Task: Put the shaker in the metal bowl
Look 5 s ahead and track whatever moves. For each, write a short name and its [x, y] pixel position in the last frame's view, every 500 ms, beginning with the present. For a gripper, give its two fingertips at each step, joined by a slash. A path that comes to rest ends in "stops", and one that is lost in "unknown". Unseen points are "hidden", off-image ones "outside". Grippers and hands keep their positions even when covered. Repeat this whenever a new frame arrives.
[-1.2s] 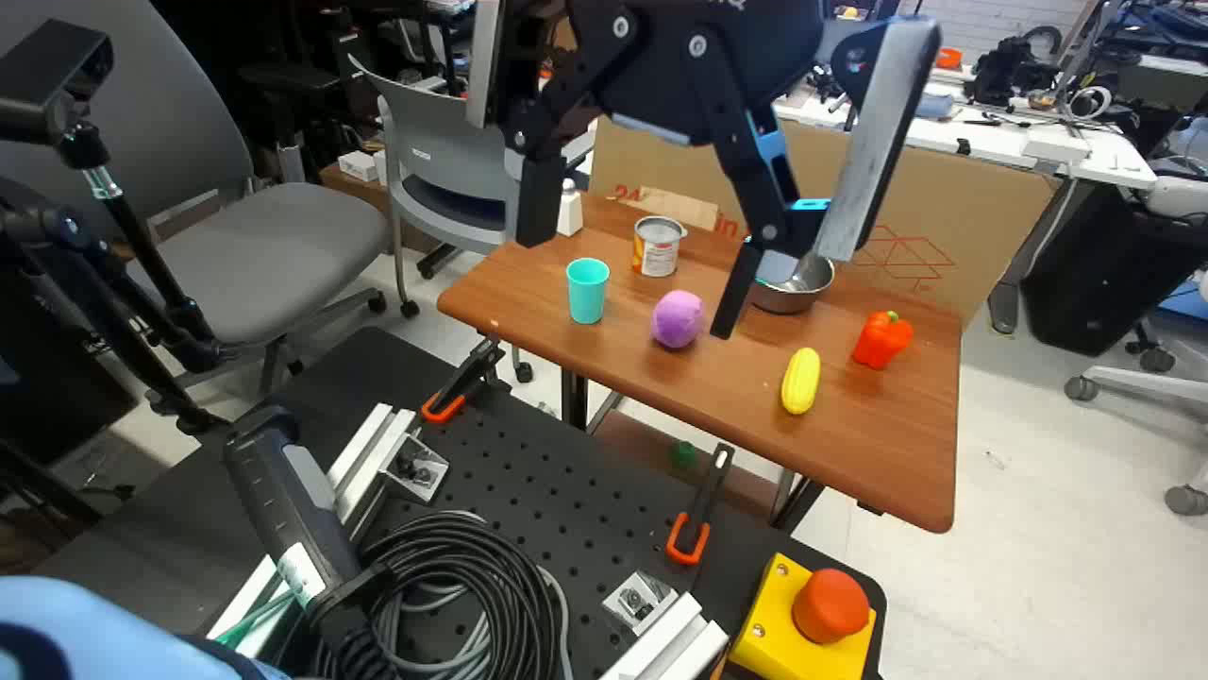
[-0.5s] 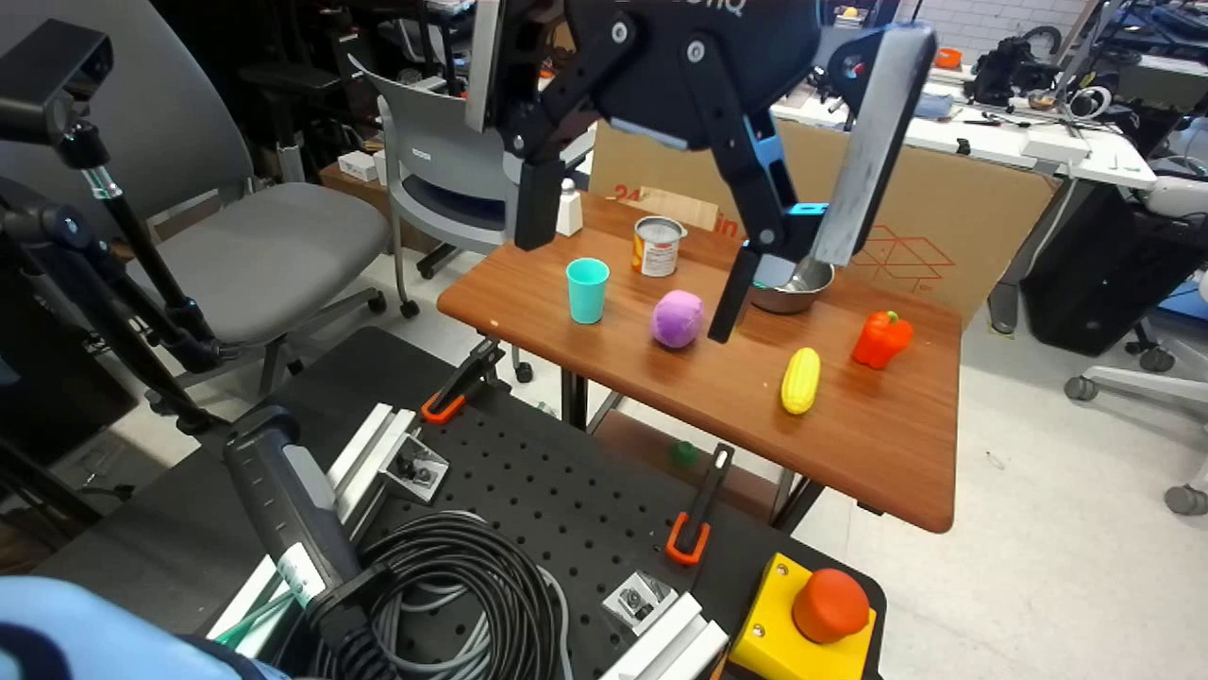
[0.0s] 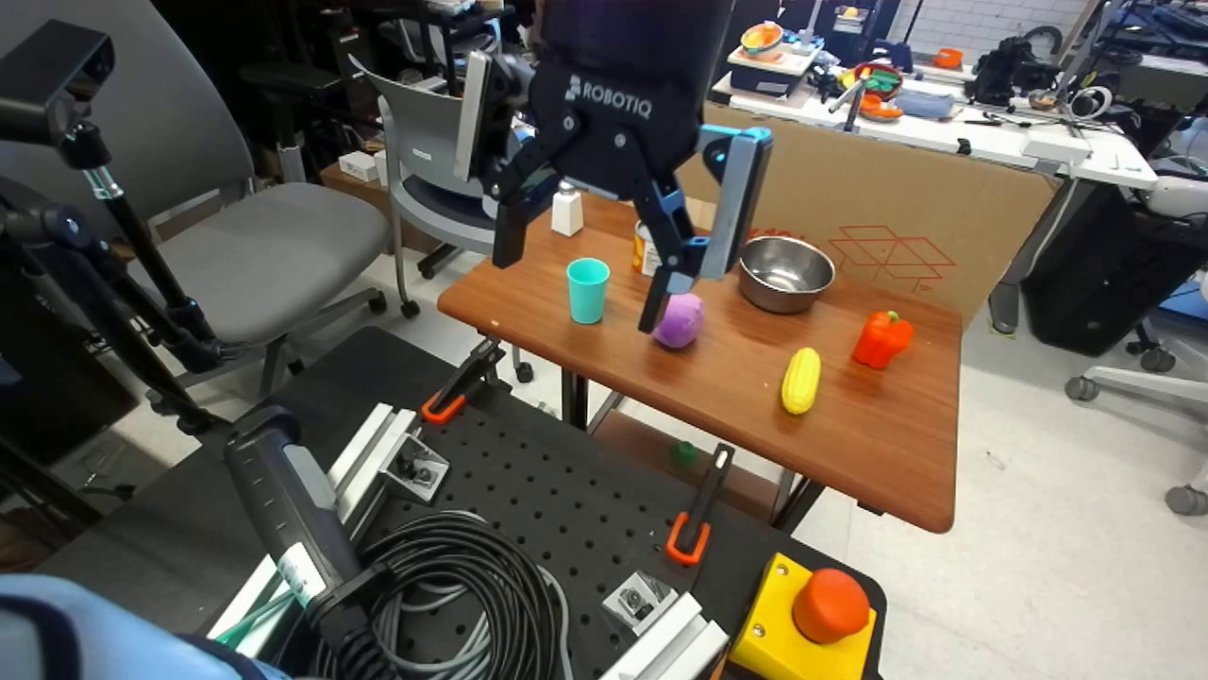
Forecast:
white shaker: [566, 210] [566, 210] [566, 210] [566, 210] [559, 206] [553, 189] [599, 153] [689, 140] [773, 164] [840, 196] [817, 225]
gripper: [644, 323]/[511, 265] [609, 289]/[517, 264] [628, 228]/[558, 215] [597, 200]/[541, 187] [577, 202]/[533, 191] [558, 189]/[540, 184] [607, 147]/[589, 143] [707, 124]/[685, 120] [806, 164]/[779, 161] [860, 192]/[831, 190] [835, 220]/[809, 215]

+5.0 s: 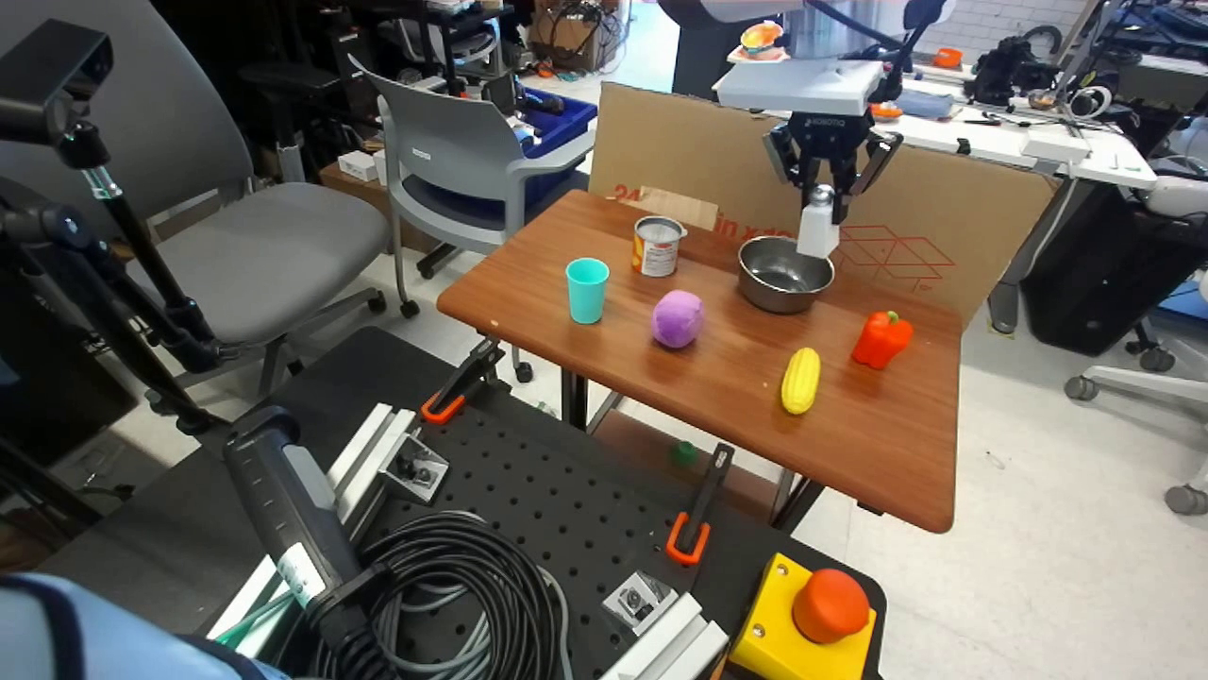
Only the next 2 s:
white shaker: [817, 225] [790, 249] [770, 267] stops
gripper: [835, 220]/[809, 215] [791, 250]/[767, 242] [782, 270]/[759, 261] [785, 268]/[742, 252] [762, 220]/[700, 197]

